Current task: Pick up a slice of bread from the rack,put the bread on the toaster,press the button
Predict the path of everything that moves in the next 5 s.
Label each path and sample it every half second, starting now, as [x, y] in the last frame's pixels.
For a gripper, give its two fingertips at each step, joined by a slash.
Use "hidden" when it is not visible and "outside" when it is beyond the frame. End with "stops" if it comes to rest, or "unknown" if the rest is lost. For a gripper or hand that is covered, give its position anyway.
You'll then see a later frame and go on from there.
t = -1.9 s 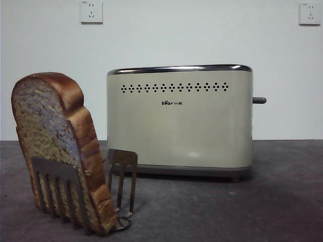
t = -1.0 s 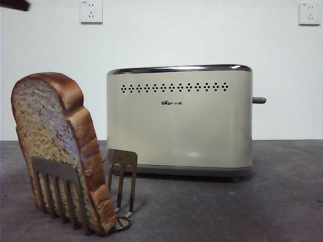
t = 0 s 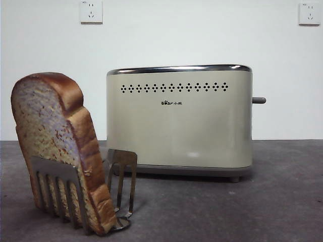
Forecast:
slice of bread: [63, 151] [63, 151] [63, 151] [63, 151] [61, 151] [67, 98] [113, 28] [163, 4] [165, 21] [173, 44] [175, 66]
left gripper: outside [17, 21]/[63, 22] [10, 73]/[80, 67] [12, 110]/[70, 99] [30, 114]/[50, 108] [37, 66]/[49, 64] outside outside outside [157, 31]/[160, 33] [164, 50]/[166, 51]

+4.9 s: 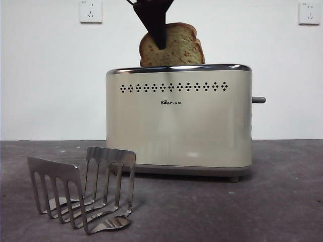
slice of bread: [174, 65] [178, 71] [180, 75] [180, 75] [180, 75] [181, 80] [181, 99] [181, 104] [181, 105] [181, 105] [181, 96]
gray toaster lever: [259, 100] [259, 100] [259, 100] [259, 100] [259, 100] [259, 105] [259, 124] [258, 131] [258, 133] [258, 131] [259, 120]
left gripper: [163, 48]/[165, 49] [171, 56]/[172, 58] [176, 61]/[177, 64] outside outside outside outside outside outside outside outside
right gripper: outside outside outside [284, 56]/[285, 58] [257, 80]/[259, 82] [256, 99]/[257, 101] [256, 118]/[258, 120] [254, 125]/[256, 127] [254, 126]/[255, 129] [255, 125]/[257, 127] [259, 110]/[261, 112]

